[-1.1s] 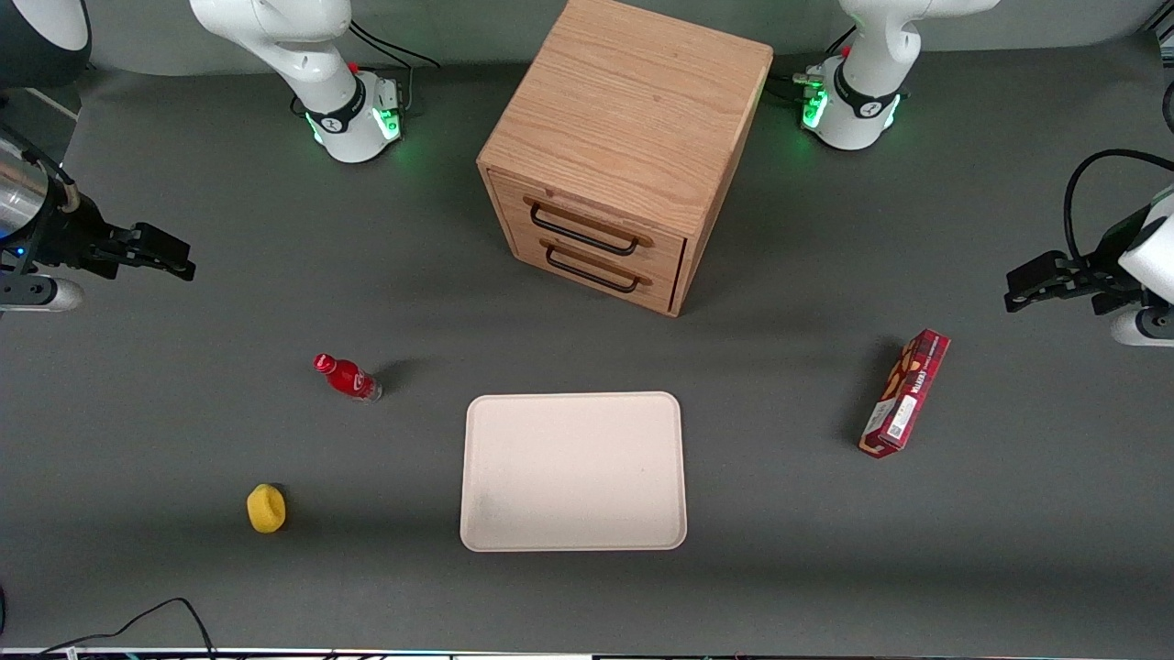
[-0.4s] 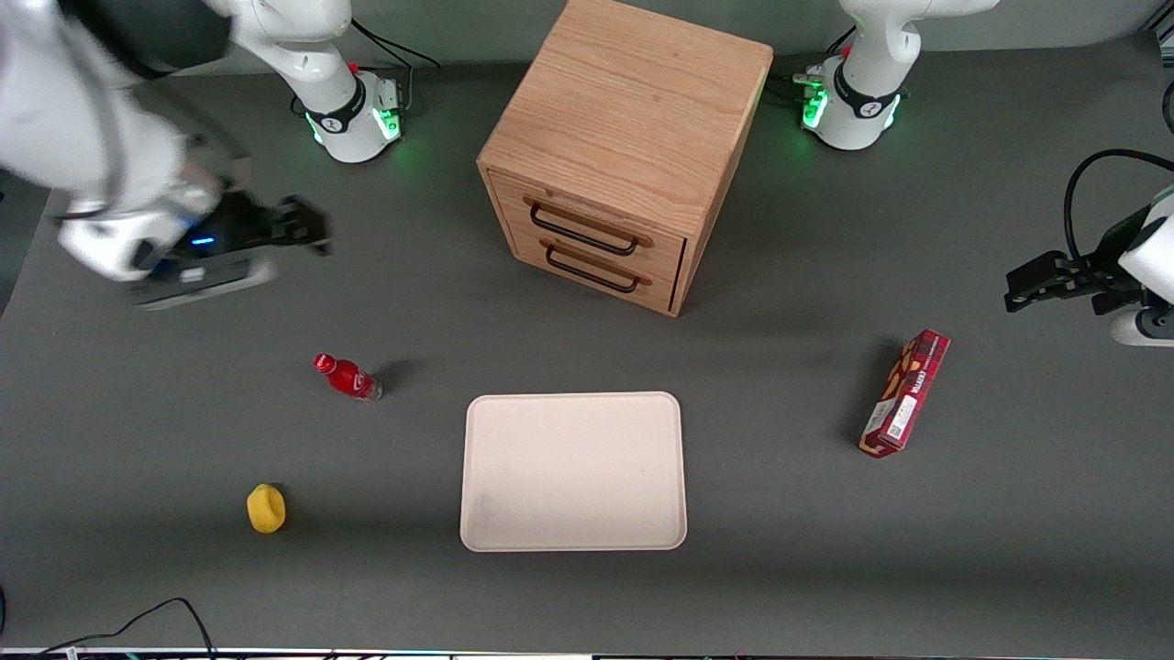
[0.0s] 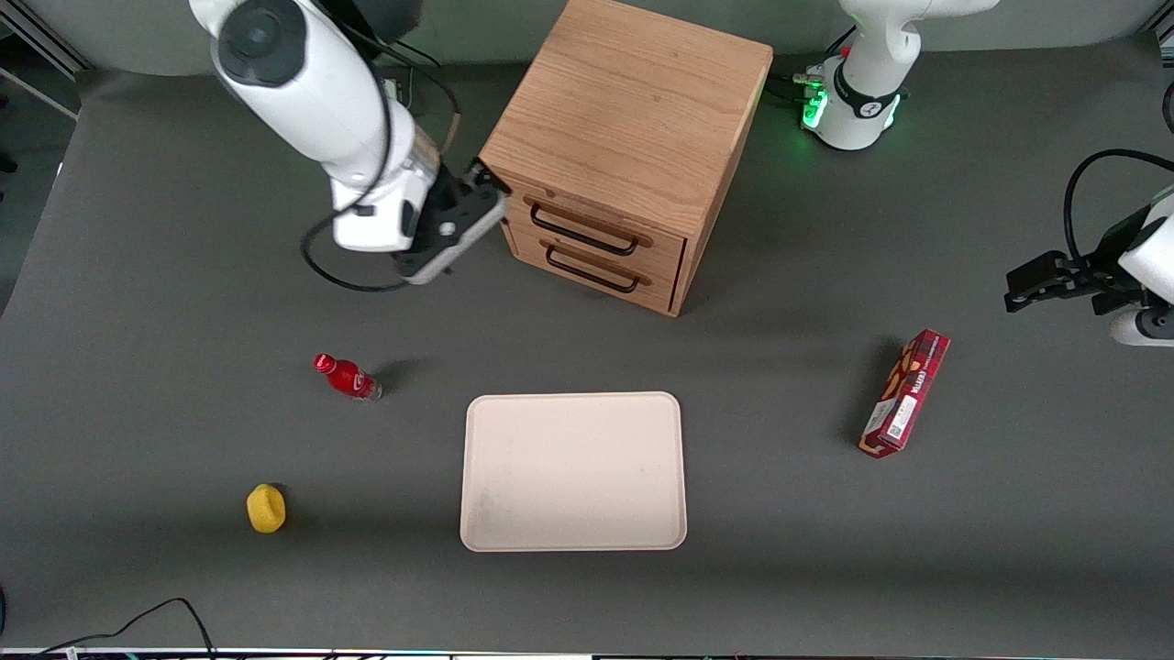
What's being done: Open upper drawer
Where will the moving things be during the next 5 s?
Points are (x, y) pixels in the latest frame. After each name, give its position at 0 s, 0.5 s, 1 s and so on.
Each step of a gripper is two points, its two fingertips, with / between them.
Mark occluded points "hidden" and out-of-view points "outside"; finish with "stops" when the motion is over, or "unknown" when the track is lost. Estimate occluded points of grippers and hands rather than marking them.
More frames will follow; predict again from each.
upper wooden drawer with black handle: (618, 158) (618, 158) (618, 158) (618, 158) (618, 158) (611, 176) (594, 211) (578, 245) (562, 278) (556, 292) (554, 298)
gripper: (451, 268)/(502, 223) (540, 293)/(570, 238) (550, 278)/(577, 225) (561, 279)/(586, 227) (567, 290)/(590, 239) (555, 315)/(578, 262) (536, 342)/(561, 290) (494, 385)/(523, 333) (468, 410)/(499, 359) (456, 425)/(488, 374) (449, 432)/(484, 379)

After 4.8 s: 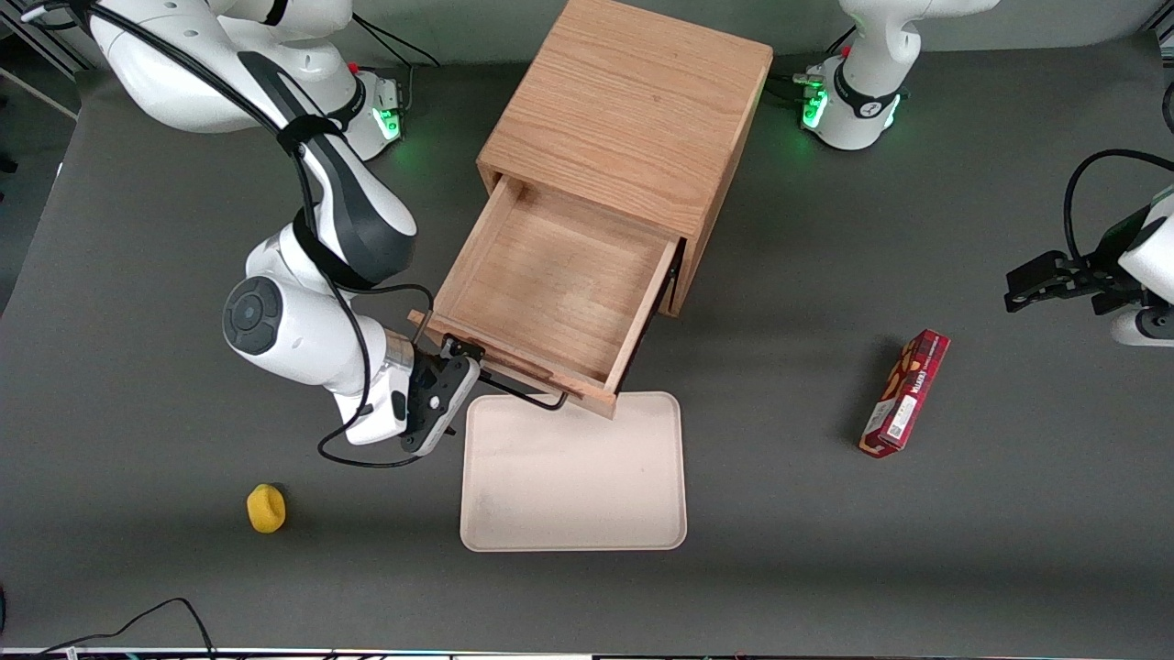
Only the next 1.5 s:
gripper: (453, 430)/(486, 377) (376, 428)/(418, 374) (159, 348)/(213, 328) (119, 285)/(188, 284)

